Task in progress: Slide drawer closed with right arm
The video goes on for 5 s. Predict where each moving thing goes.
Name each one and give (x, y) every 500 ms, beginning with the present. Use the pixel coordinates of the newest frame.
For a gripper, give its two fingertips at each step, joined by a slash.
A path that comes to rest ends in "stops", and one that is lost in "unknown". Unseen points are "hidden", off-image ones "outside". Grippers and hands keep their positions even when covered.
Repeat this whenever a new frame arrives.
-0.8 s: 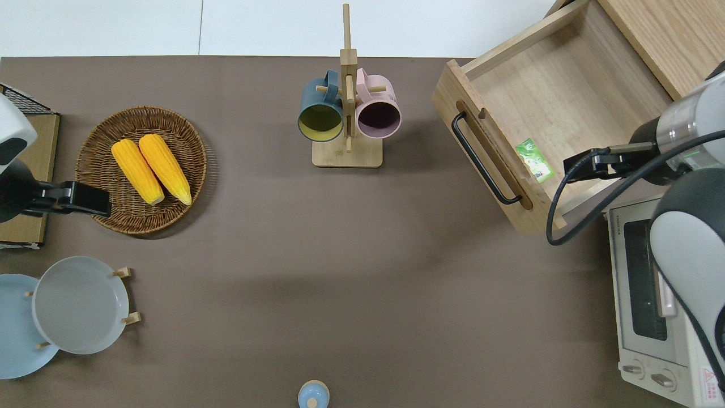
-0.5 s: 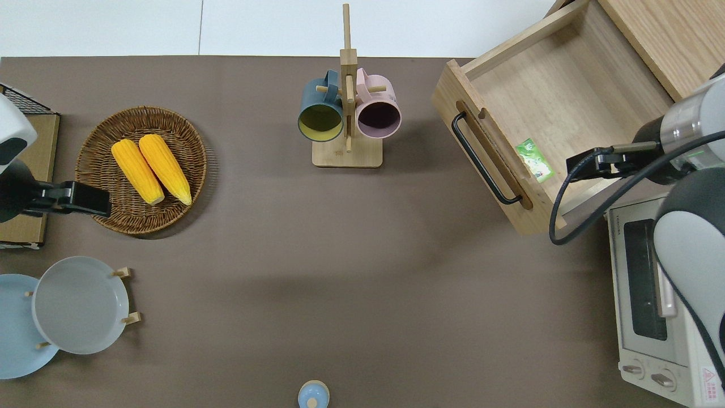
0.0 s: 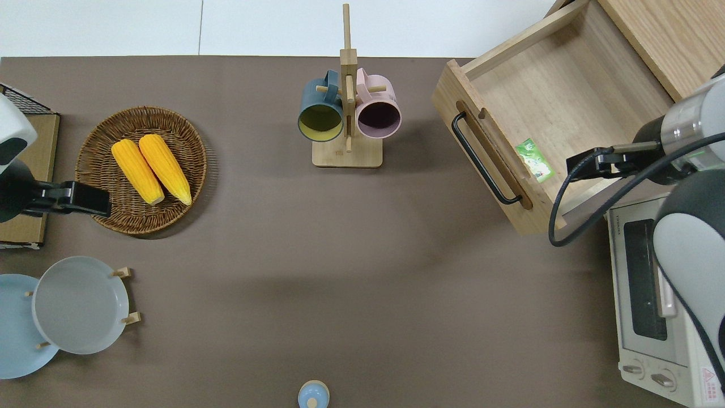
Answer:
right gripper: (566, 161)/(570, 179) (566, 160)/(570, 179) (583, 168)/(585, 184) (600, 168)/(603, 183) (572, 174)/(575, 189) (533, 182)/(536, 196) (484, 186)/(488, 199) (454, 179)/(460, 192) (457, 171)/(463, 183) (471, 162)/(477, 174) (488, 151)/(495, 164)

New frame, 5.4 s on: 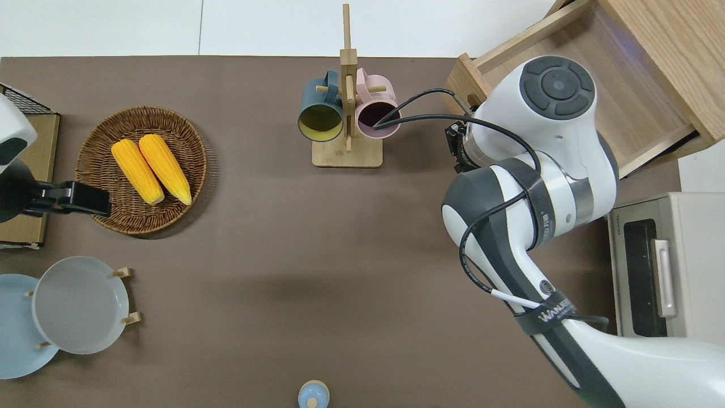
wooden drawer with black handle: (571, 108) (587, 97) (606, 83) (621, 71) (628, 65) stops
right gripper: (502, 143)/(509, 155) (533, 125)/(539, 137) (568, 104)/(575, 116) (598, 87)/(605, 100) (608, 82)/(615, 95) (606, 82)/(613, 94) (599, 89)/(606, 101) (586, 115)/(593, 128) (582, 148)/(587, 161) (577, 161)/(581, 177) (559, 160)/(562, 175)

